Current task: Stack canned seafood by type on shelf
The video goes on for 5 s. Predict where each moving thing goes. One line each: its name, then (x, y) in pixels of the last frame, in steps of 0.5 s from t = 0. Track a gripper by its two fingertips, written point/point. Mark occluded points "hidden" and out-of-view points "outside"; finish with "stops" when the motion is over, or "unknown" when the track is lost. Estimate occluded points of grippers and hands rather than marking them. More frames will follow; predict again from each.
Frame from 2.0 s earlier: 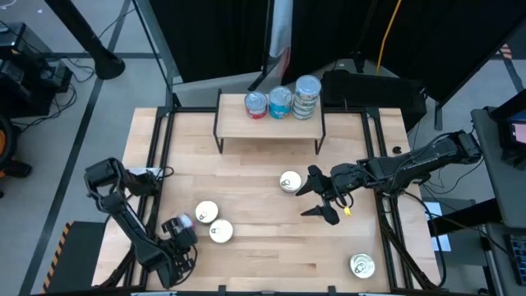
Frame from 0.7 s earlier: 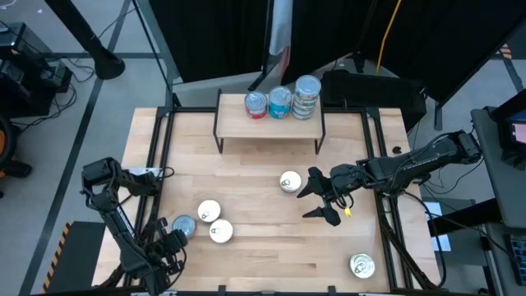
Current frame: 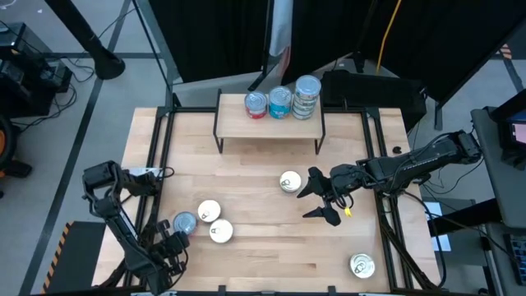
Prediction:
red-label can: (185, 224) (185, 223) (185, 224) (184, 233) (182, 233) hidden hidden hidden hidden hidden (218, 229)
robot's left gripper: (182, 241)/(182, 241) (180, 235)/(180, 235) (182, 235)/(182, 235) (182, 240)/(182, 240) (184, 237)/(185, 240) (187, 222)/(191, 233) (180, 223)/(182, 237) (178, 223)/(180, 238) (176, 216)/(177, 234) (181, 223)/(181, 231) (207, 223)/(208, 231)

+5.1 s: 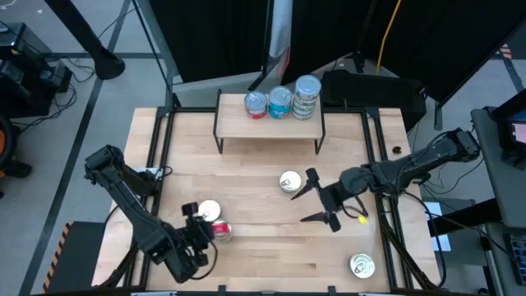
red-label can: (218, 229) (257, 206) (266, 200) (266, 201) (267, 200) (267, 201) (266, 198) (267, 189) (269, 180) stops
robot's left gripper: (213, 222)/(215, 231) (251, 203)/(255, 211) (261, 196)/(264, 202) (262, 197)/(264, 204) (263, 197)/(265, 203) (265, 199)/(268, 206) (265, 180)/(270, 192) (255, 186)/(252, 209) (258, 184)/(256, 199) (261, 171)/(257, 185) (262, 174)/(258, 189)
robot's right gripper: (301, 221)/(291, 201) (296, 212)/(299, 208) (286, 210)/(289, 222) (268, 198)/(269, 212) (265, 198)/(266, 203) (265, 199)/(266, 203) (265, 198)/(265, 201) (265, 192)/(267, 190) (269, 183)/(272, 179) (270, 180)/(272, 174) (269, 180)/(270, 174)

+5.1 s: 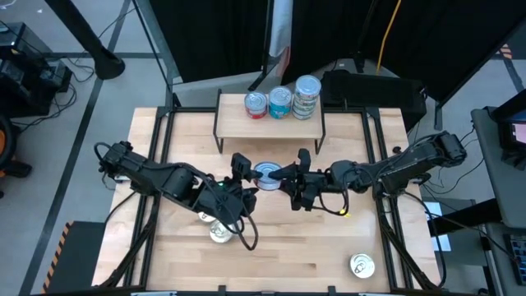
red-label can: (268, 177) (268, 177) (268, 177) (268, 175) (269, 174) (266, 161) (259, 127) (251, 101) (249, 99) hidden hidden
robot's left gripper: (261, 175)/(257, 190) (258, 170)/(256, 186) (262, 170)/(261, 180) (265, 171)/(264, 181) (265, 169)/(264, 178) (261, 166)/(259, 174) (252, 119)/(251, 127) (245, 97)/(244, 106) (243, 90)/(242, 99) (249, 92)/(247, 100) (251, 91)/(248, 104)
robot's right gripper: (269, 181)/(270, 174) (269, 180)/(270, 173) (269, 182)/(270, 175) (269, 182)/(270, 174) (269, 184)/(270, 171) (286, 169)/(294, 151) (305, 172)/(314, 151) (310, 173)/(318, 153) stops

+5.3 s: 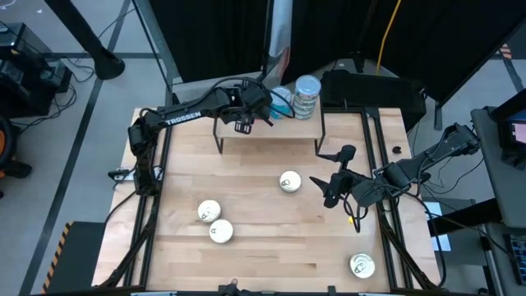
robot's left gripper: (254, 96)/(252, 110) (255, 95)/(254, 109) (259, 127)/(261, 143) (262, 190)/(262, 207) (267, 201)/(269, 217) (278, 201)/(279, 218) (279, 212)/(278, 228) (277, 222)/(276, 238) (277, 222)/(277, 238) (281, 219)/(281, 231) (283, 232)/(283, 232)
robot's right gripper: (310, 176)/(316, 156) (310, 176)/(316, 156) (310, 185)/(313, 164) (314, 211)/(316, 191) (313, 221)/(315, 202) (317, 226)/(316, 213) (316, 220)/(316, 219) (322, 231)/(322, 231) (323, 234)/(323, 234) (320, 230)/(320, 229) (332, 241)/(332, 241)

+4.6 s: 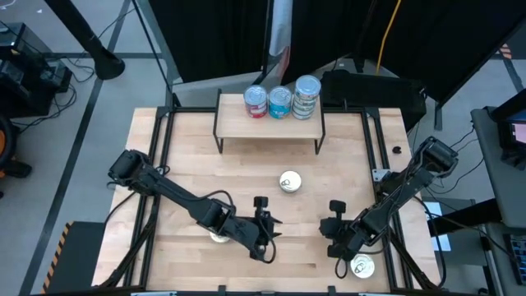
blue-label can: (362, 266) (362, 266) (362, 266) (362, 266) (353, 259) (332, 229) (314, 204) (303, 193) stops
robot's left gripper: (282, 223)/(281, 233) (282, 233)/(282, 233) (282, 233)/(282, 234) (282, 233)/(282, 234) (282, 233)/(282, 234) (283, 233)/(283, 234) (285, 238)/(285, 239) (287, 225)/(287, 226) (284, 218)/(284, 225) (275, 218)/(275, 231) (272, 215)/(273, 228)
robot's right gripper: (320, 228)/(320, 228) (339, 248)/(339, 248) (356, 254)/(356, 254) (355, 254)/(355, 254) (352, 246)/(352, 246) (343, 215)/(343, 215) (344, 208)/(344, 207) (327, 209)/(328, 207) (315, 219)/(320, 206) (306, 224)/(313, 204) (300, 207)/(313, 191)

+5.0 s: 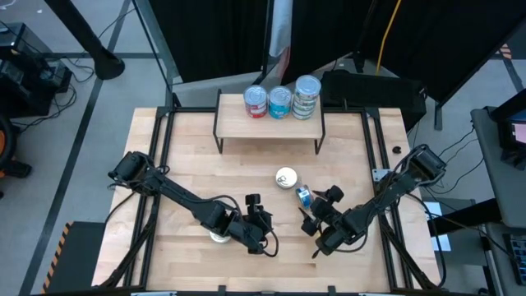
blue-label can: (304, 197) (303, 195) (303, 194) (303, 194) (303, 194) (304, 195) (305, 196) (311, 206) (310, 201) stops
robot's left gripper: (272, 215)/(273, 228) (272, 215)/(273, 228) (272, 215)/(273, 228) (273, 215)/(274, 228) (273, 215)/(274, 228) (273, 215)/(274, 228) (273, 214)/(274, 227) (289, 204)/(291, 220) (295, 186)/(302, 213) (301, 188)/(306, 213) (304, 193)/(306, 206)
robot's right gripper: (300, 207)/(313, 191) (303, 205)/(314, 191) (303, 202)/(312, 192) (302, 209)/(312, 194) (302, 207)/(313, 192) (297, 196)/(309, 184) (302, 194)/(307, 187) (308, 209)/(312, 200) stops

